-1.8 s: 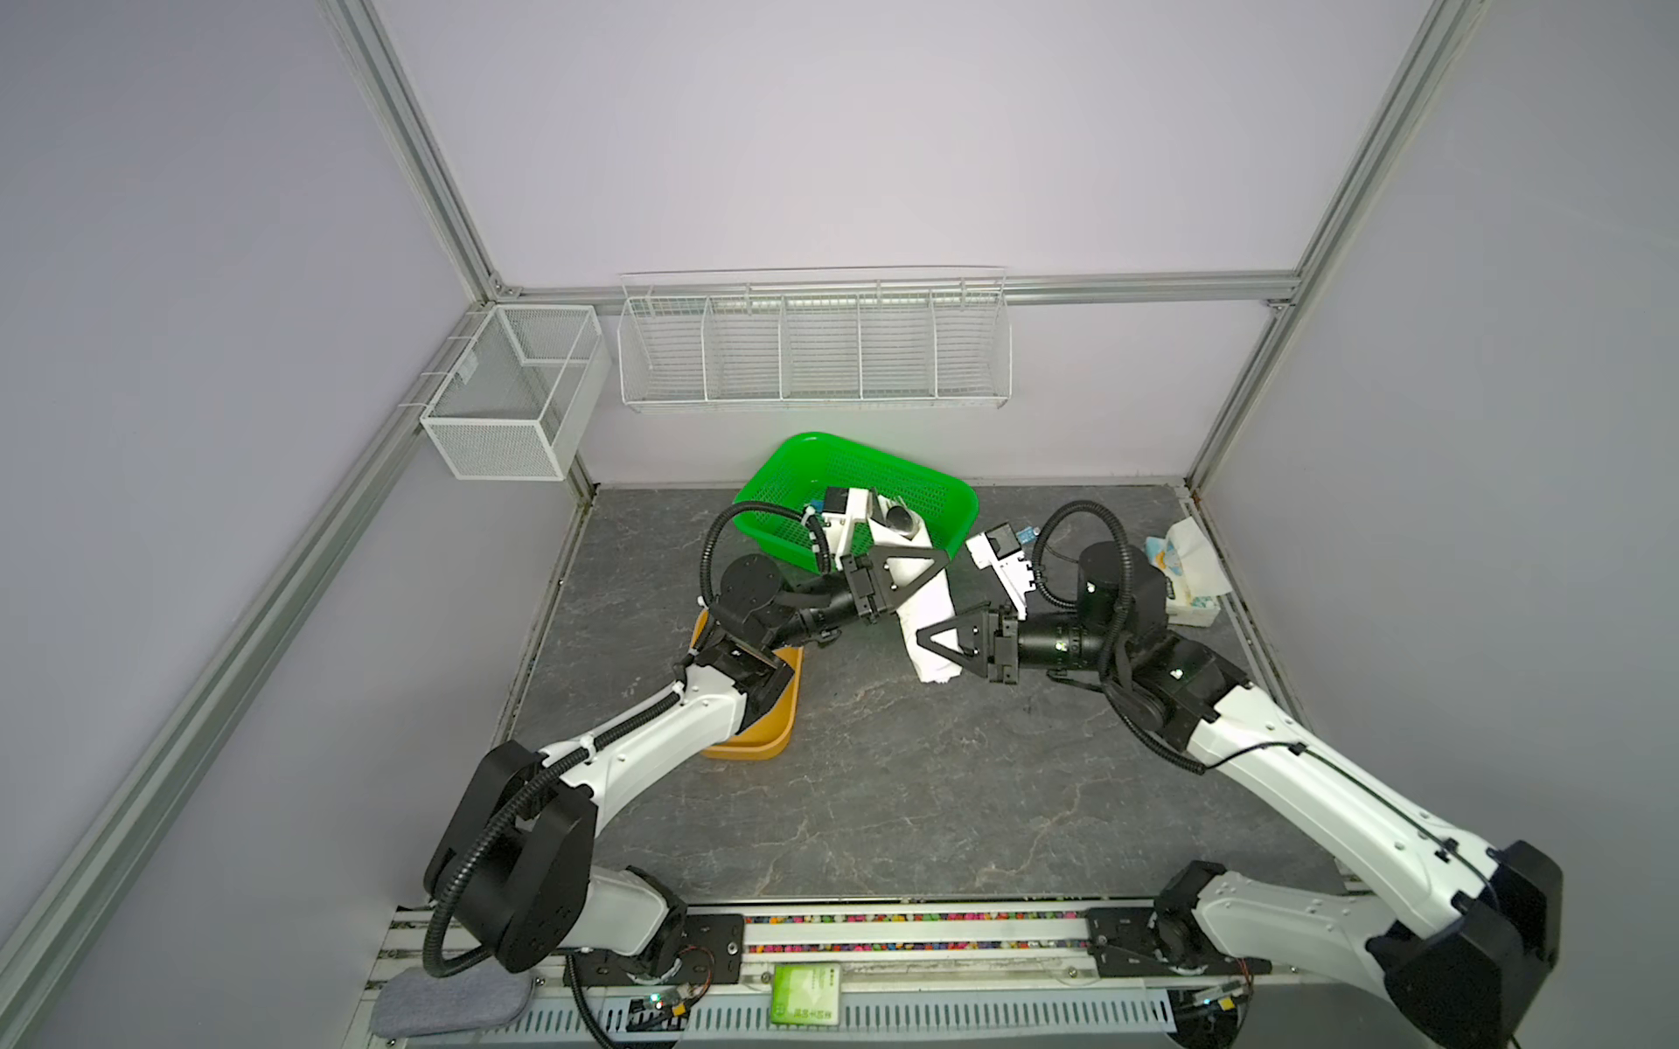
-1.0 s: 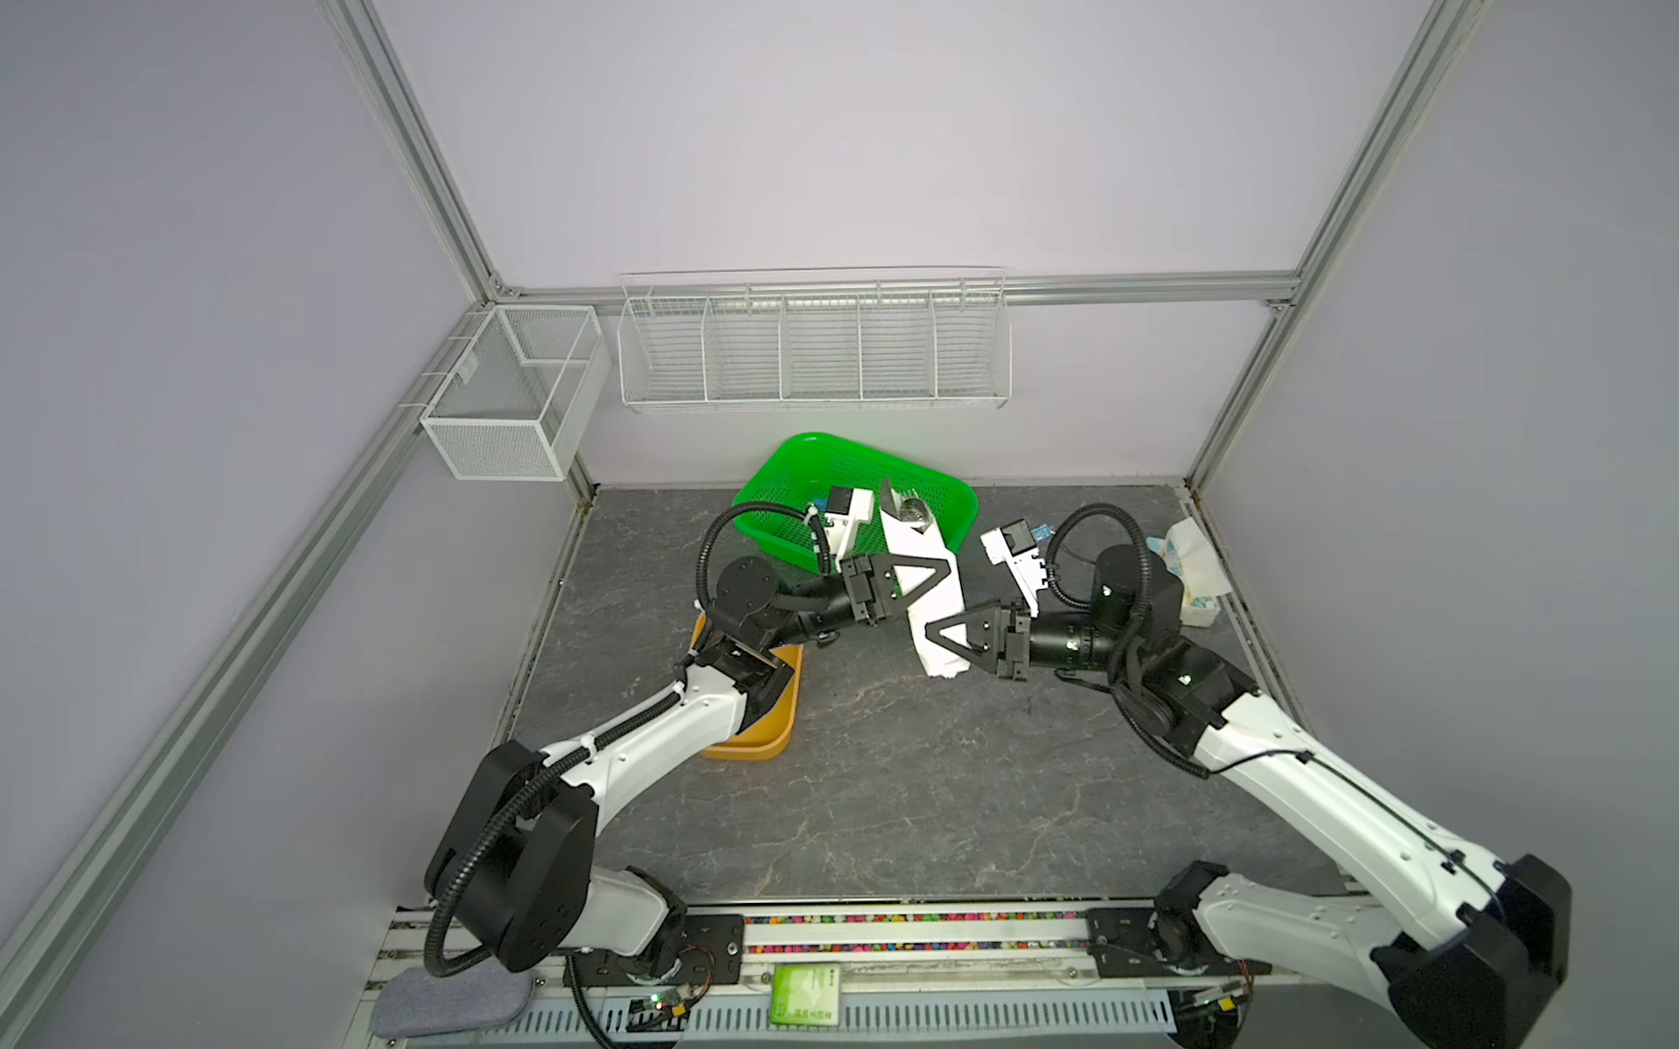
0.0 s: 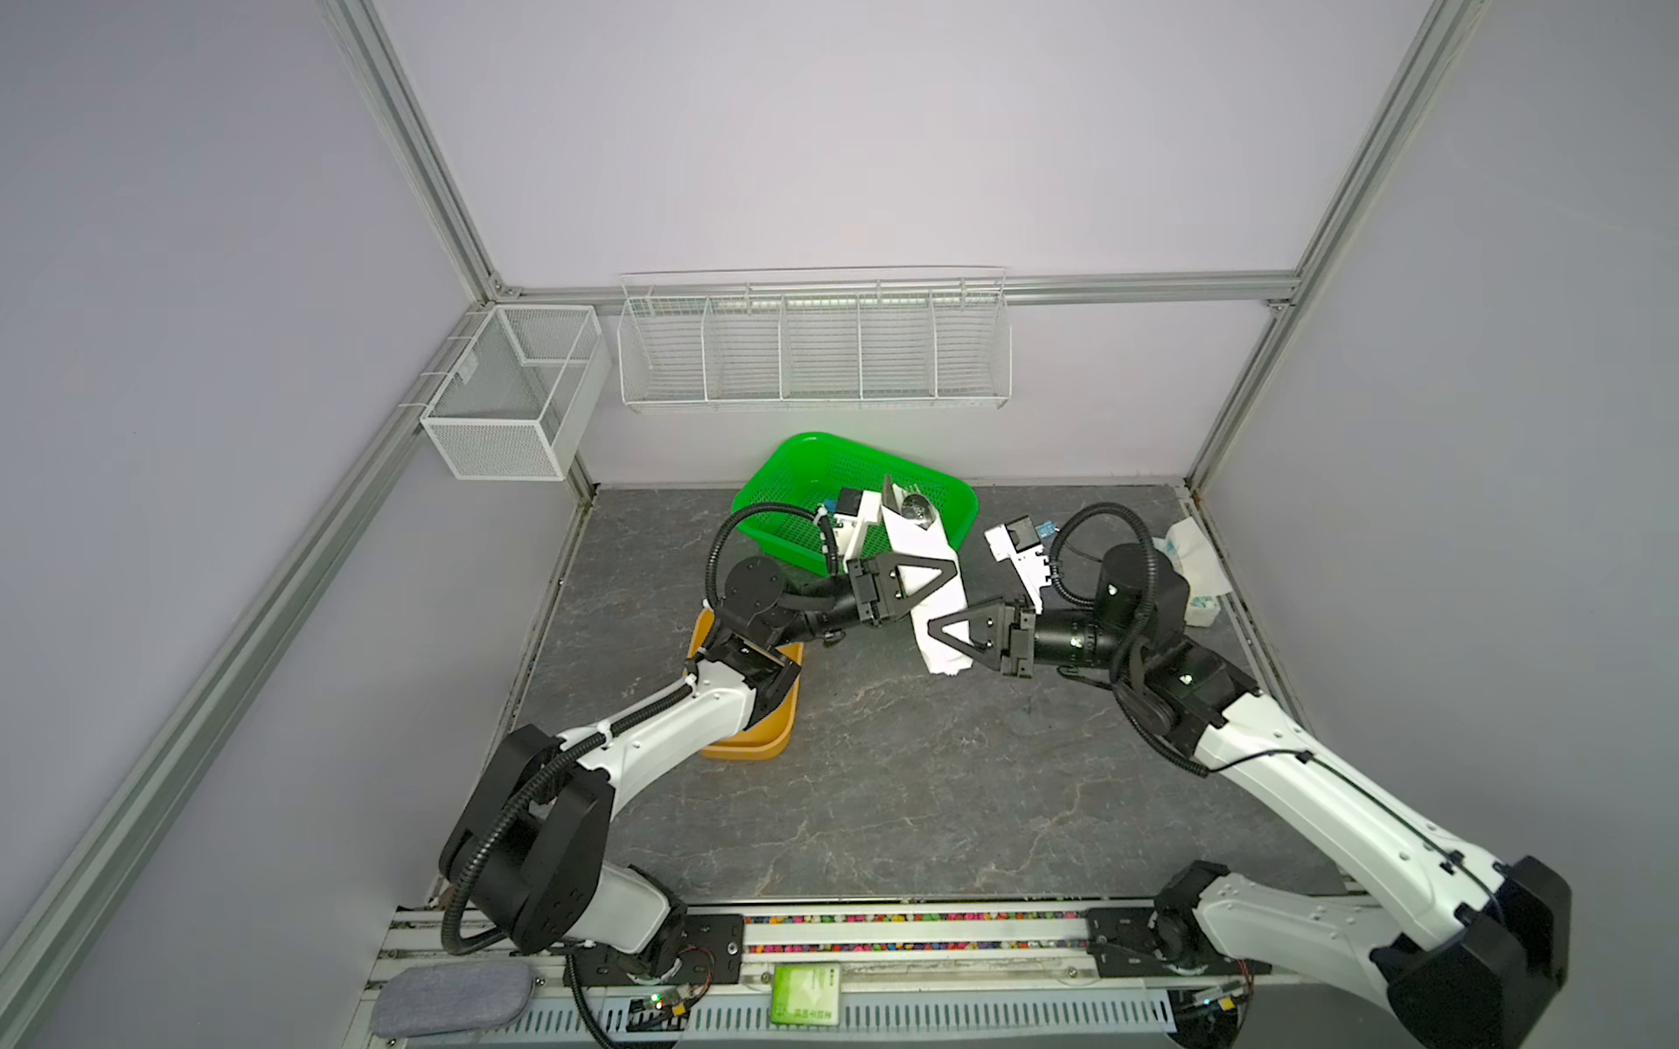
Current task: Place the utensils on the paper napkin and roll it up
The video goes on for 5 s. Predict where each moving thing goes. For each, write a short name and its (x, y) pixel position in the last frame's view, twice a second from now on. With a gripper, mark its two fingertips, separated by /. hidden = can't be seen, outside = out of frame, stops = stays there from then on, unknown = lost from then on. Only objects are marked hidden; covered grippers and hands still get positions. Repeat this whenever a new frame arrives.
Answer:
white napkin roll with utensils: (926, 577) (926, 577) (926, 577) (926, 577) (926, 577) (905, 579) (891, 581) stops
green plastic basket: (855, 511) (855, 511) (855, 511) (855, 511) (855, 511) (855, 511) (855, 511) (855, 511) (884, 532) (947, 619) (952, 661)
left gripper: (958, 564)/(952, 572) (958, 564)/(952, 572) (958, 562)/(952, 572) (958, 563)/(952, 572) (958, 564)/(952, 572) (935, 565)/(929, 575) (919, 568)/(914, 578) stops
right gripper: (929, 622)/(931, 632) (926, 622)/(931, 632) (927, 621)/(932, 632) (929, 620)/(933, 630) (931, 619)/(934, 629) (964, 589)/(968, 598) (970, 570)/(976, 579) (939, 538)/(947, 548) (973, 553)/(979, 566) (1026, 674)/(1031, 687) (1002, 740)/(1010, 753)

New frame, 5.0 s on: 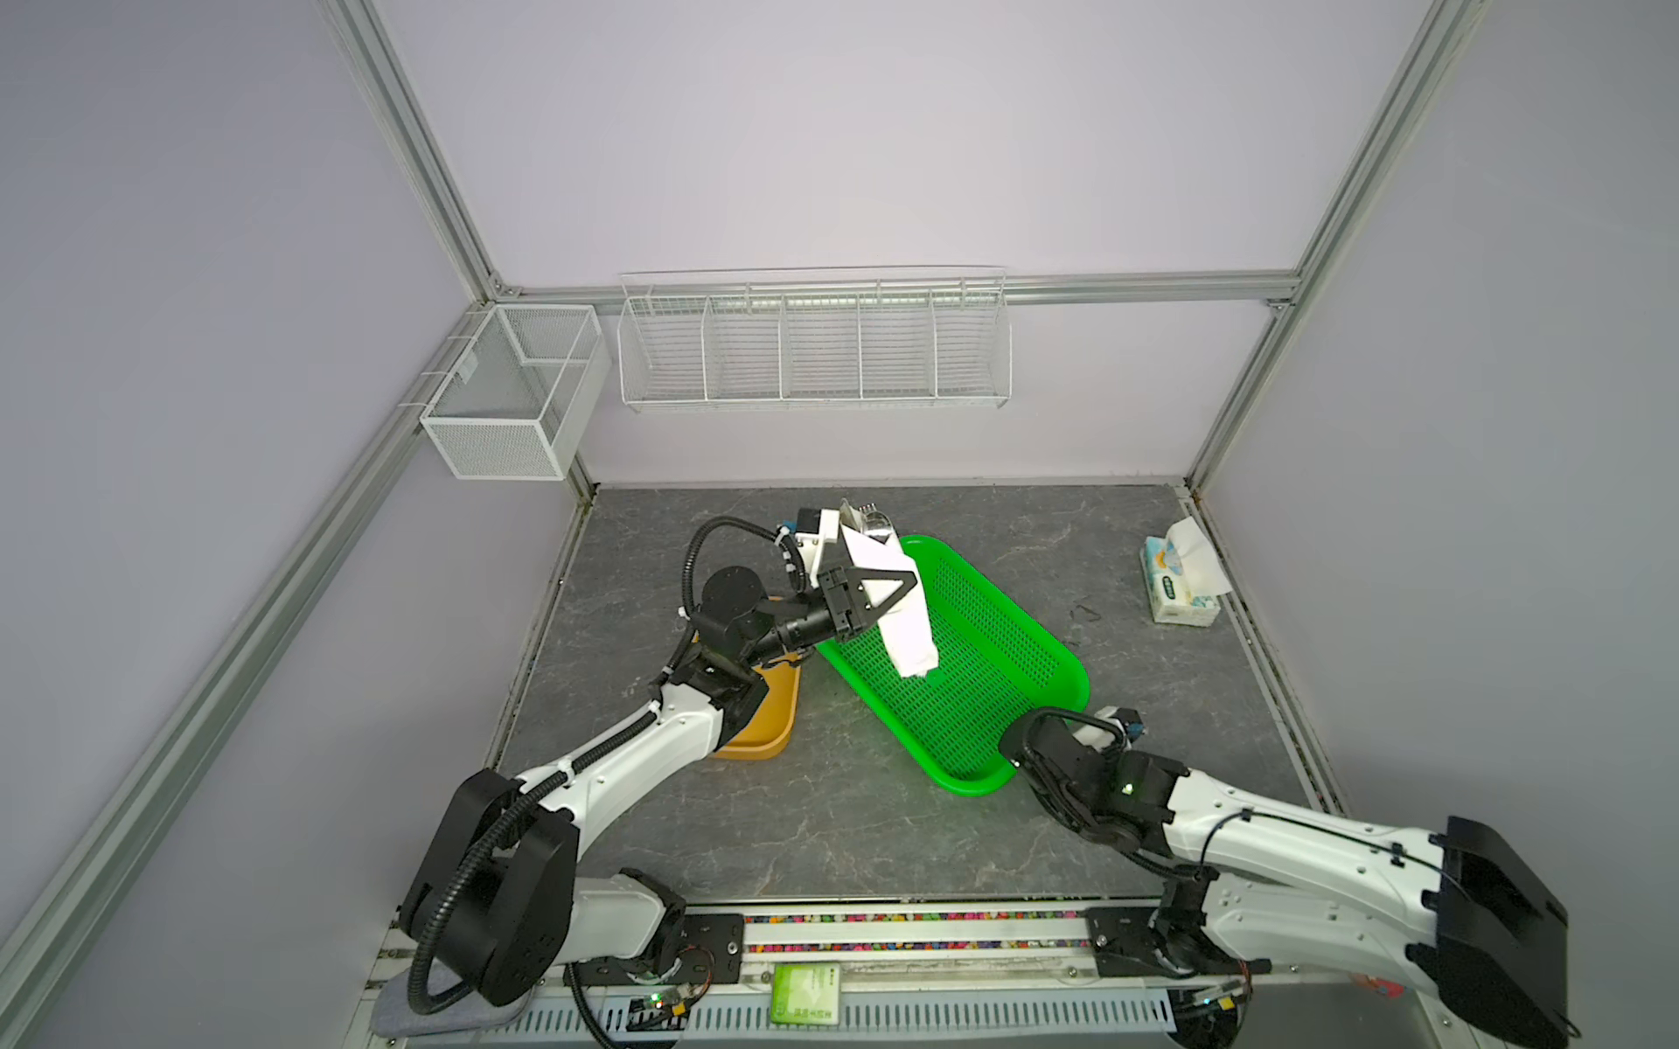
white napkin roll with utensils: (889, 593) (894, 595) (906, 607) (923, 624) (939, 616) (952, 643) (959, 650) stops
green plastic basket: (952, 661) (955, 663) (957, 663) (958, 666) (947, 669) (934, 671) (924, 671) (918, 664) stops
left gripper: (918, 574)/(913, 585) (920, 579)/(915, 589) (930, 591)/(925, 601) (944, 611)/(939, 622) (960, 606)/(955, 616) (971, 632)/(963, 643) (973, 640)/(965, 650) stops
right gripper: (1002, 740)/(1010, 753) (1065, 686)/(1059, 702) (1034, 613)/(1038, 622) (1020, 622)/(1026, 629) (1034, 650)/(1039, 656) (1028, 663)/(1034, 669) (1019, 667)/(1024, 672) (1009, 671)/(1014, 677) (1001, 671)/(1006, 679) stops

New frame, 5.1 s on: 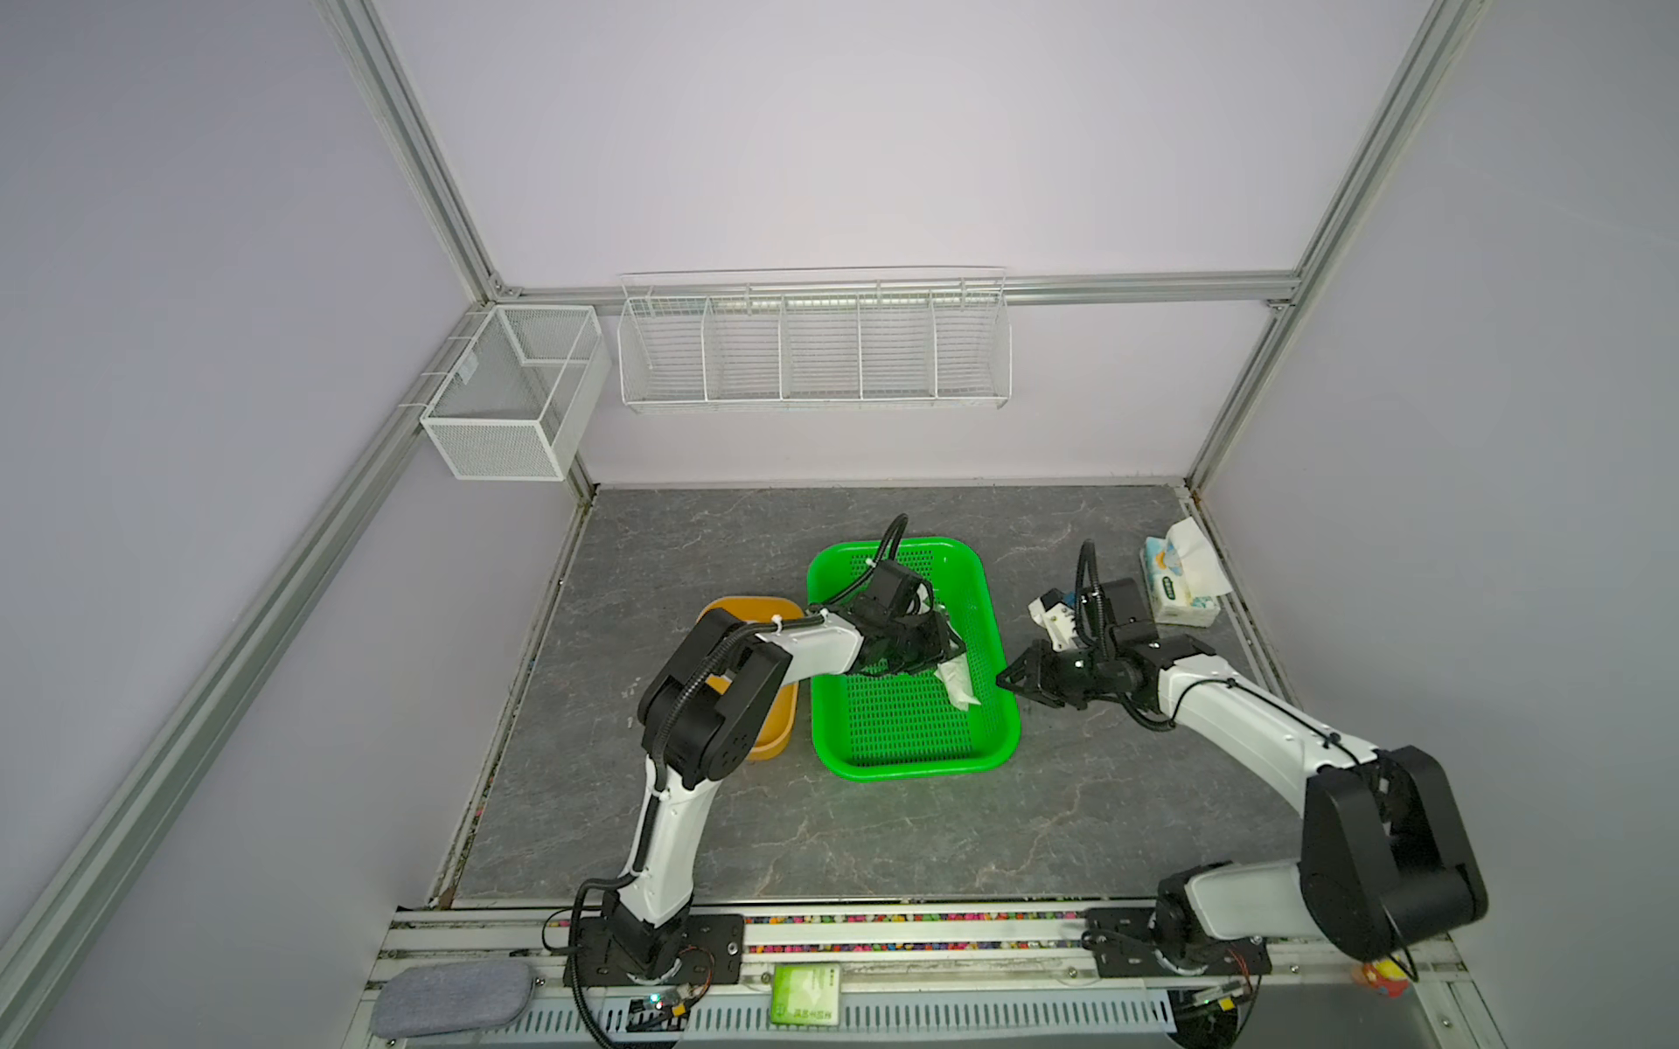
left gripper: (965, 645)/(958, 653) (958, 648)/(950, 658) (948, 669)/(937, 679) (952, 680)/(941, 688) (961, 675)/(950, 684) (907, 638)/(904, 659) (769, 602)/(783, 640) (690, 601)/(709, 643) (661, 619)/(677, 660) (674, 621)/(692, 668) (686, 615)/(703, 664)
right gripper: (994, 677)/(1000, 684) (994, 677)/(1000, 684) (994, 677)/(1000, 684) (994, 677)/(1000, 684) (995, 675)/(1000, 683) (1020, 655)/(1022, 670) (1077, 620)/(1072, 652) (1091, 619)/(1085, 659) stops

